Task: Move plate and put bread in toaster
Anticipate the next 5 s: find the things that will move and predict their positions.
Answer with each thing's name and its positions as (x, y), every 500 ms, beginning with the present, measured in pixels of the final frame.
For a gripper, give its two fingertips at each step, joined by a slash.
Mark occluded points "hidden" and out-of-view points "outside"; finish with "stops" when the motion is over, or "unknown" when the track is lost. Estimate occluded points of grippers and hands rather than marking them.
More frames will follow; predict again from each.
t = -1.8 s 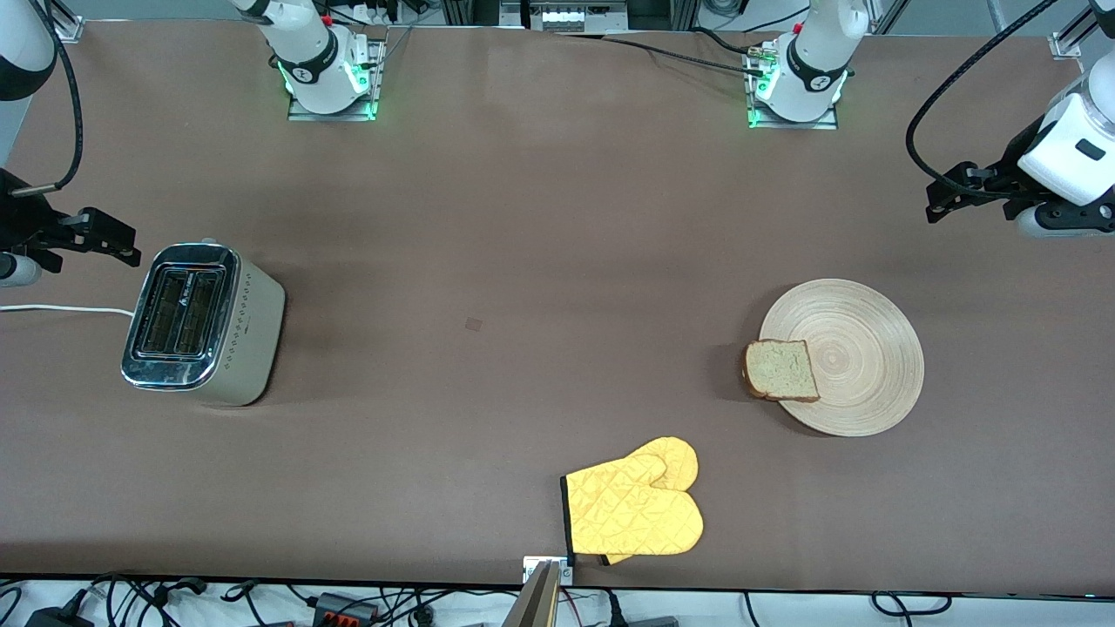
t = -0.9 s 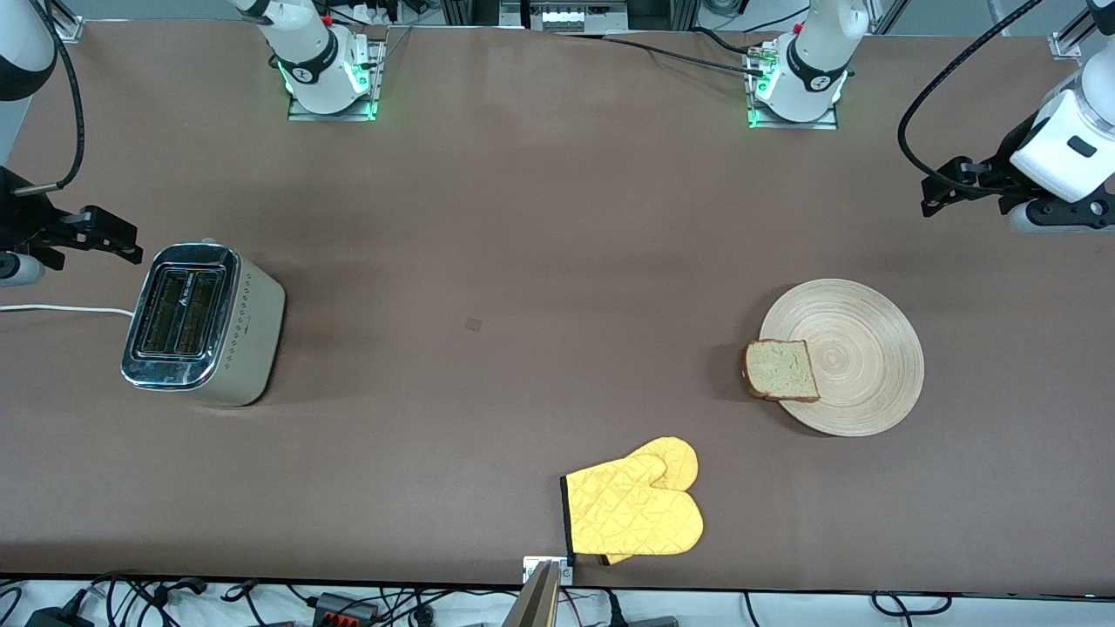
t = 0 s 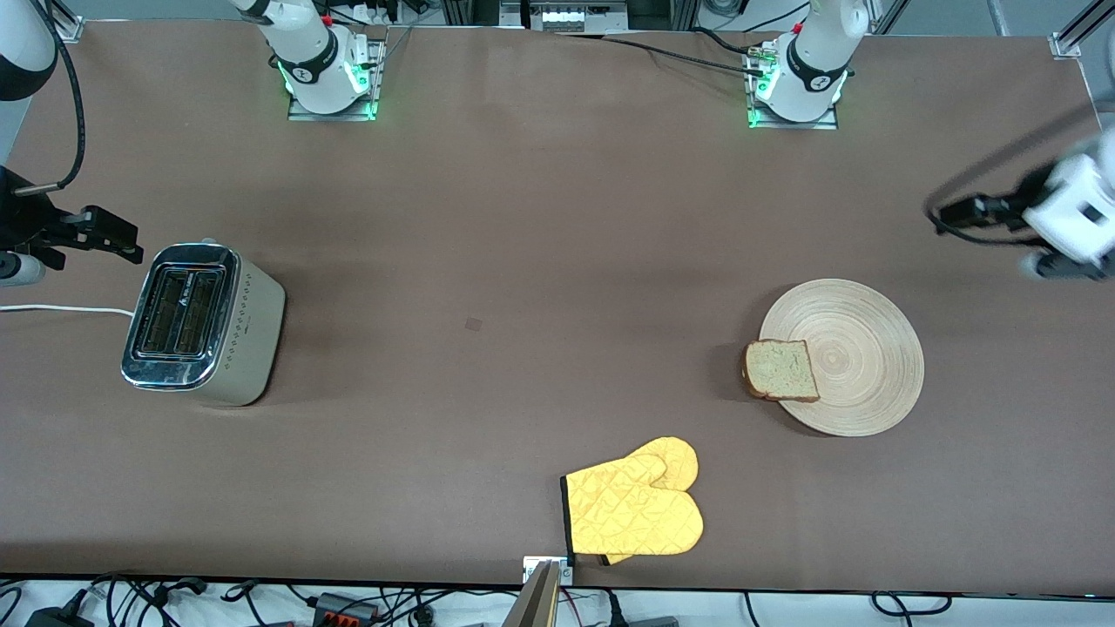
round wooden plate: (841, 357) (841, 357) (841, 357) (841, 357) (841, 357) (825, 354) (743, 343) (654, 331) (570, 320) (545, 313) (540, 312)
slice of bread: (780, 369) (780, 369) (780, 369) (780, 369) (779, 370) (763, 371) (676, 348) (587, 335) (504, 324) (480, 319) (476, 319)
robot's left gripper: (943, 229)/(1009, 227) (997, 303)/(1041, 307) (939, 346)/(956, 350) (898, 353)/(908, 357) (895, 354)/(897, 355) (885, 346)/(885, 347) (805, 348)/(805, 349) (693, 331)/(693, 332) (621, 321)/(622, 323) (597, 314)/(602, 318) (673, 312)/(685, 333)
robot's right gripper: (66, 263)/(137, 257) (66, 263)/(137, 257) (67, 262)/(137, 257) (67, 262)/(138, 256) (67, 261)/(138, 256) (69, 260)/(139, 254) (71, 257)/(140, 252) (76, 254)/(144, 249) (132, 245)/(190, 238) (211, 274)/(260, 272) (309, 312)/(356, 315)

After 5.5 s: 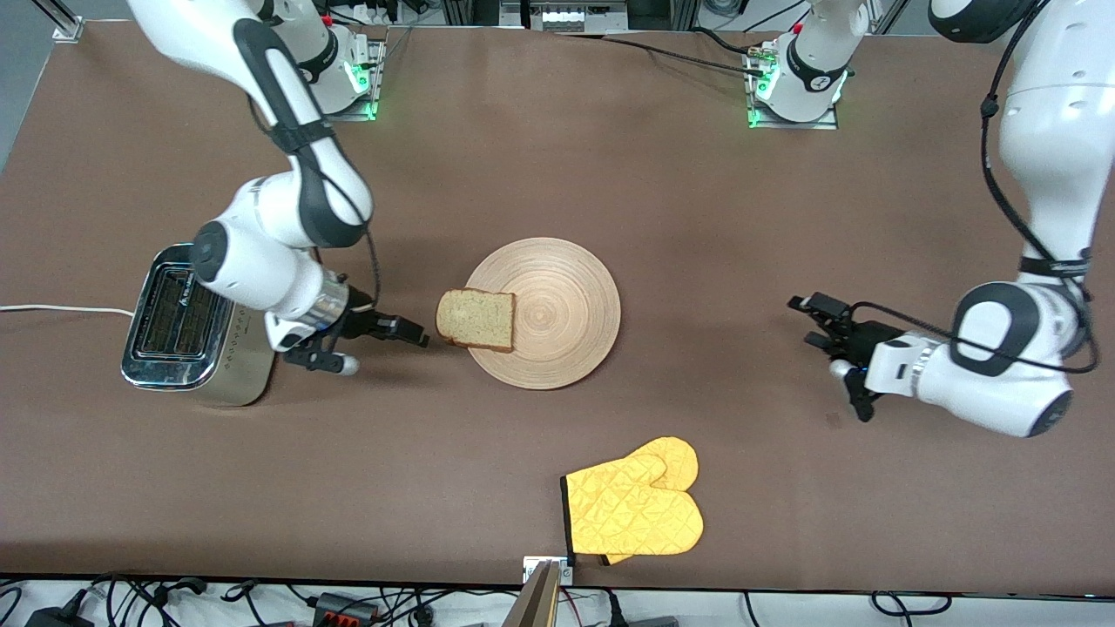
slice of bread: (476, 319) (476, 319) (476, 319) (476, 319) (482, 319) (490, 319) (483, 323) (426, 324) (322, 291) (214, 254) (165, 262)
robot's left gripper: (790, 300)/(804, 333) (871, 277)/(908, 315) (922, 260)/(979, 295) (992, 254)/(1066, 260) (964, 210)/(1039, 210) (961, 198)/(1035, 197) (960, 195)/(1034, 194) stops
robot's right gripper: (386, 335)/(424, 342) (415, 332)/(451, 334) (428, 334)/(460, 334) (430, 327)/(461, 328) (439, 324)/(463, 325) (454, 322)/(466, 322) (457, 324)/(460, 325) (399, 330)/(403, 330) (268, 271)/(273, 270) (173, 249)/(179, 249) (139, 271)/(145, 271)

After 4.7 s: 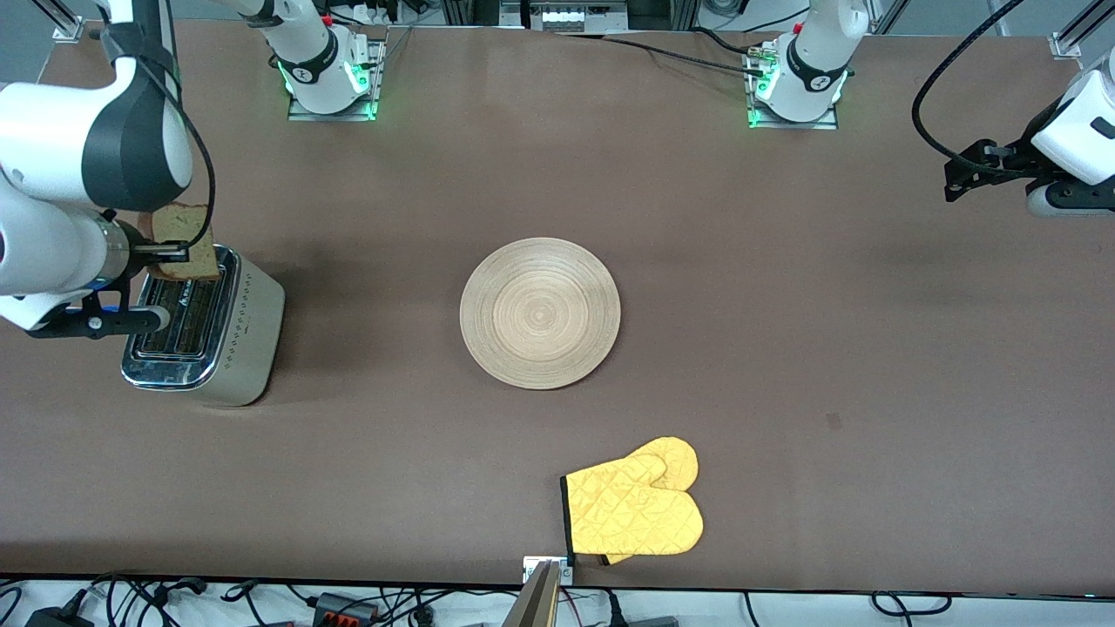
slice of bread: (179, 242) (162, 269) (165, 288) (185, 309) (191, 308) stops
robot's left gripper: (951, 194)/(1026, 195) (951, 194)/(1026, 195) (951, 194)/(1026, 195) (948, 194)/(1023, 195) (948, 194)/(1023, 195) (947, 194)/(1022, 195) (948, 196)/(1022, 196) (952, 204)/(1028, 204) (955, 215)/(1032, 216) (947, 217)/(1024, 219) (946, 220)/(1022, 221)
robot's right gripper: (155, 253)/(162, 253) (133, 282)/(140, 282) (135, 298)/(142, 298) (167, 327)/(172, 327) (167, 334)/(197, 334) (106, 309)/(176, 308) (125, 277)/(191, 272) (100, 276)/(165, 275) (74, 260)/(147, 258) (80, 252)/(151, 252) (94, 255)/(163, 253)

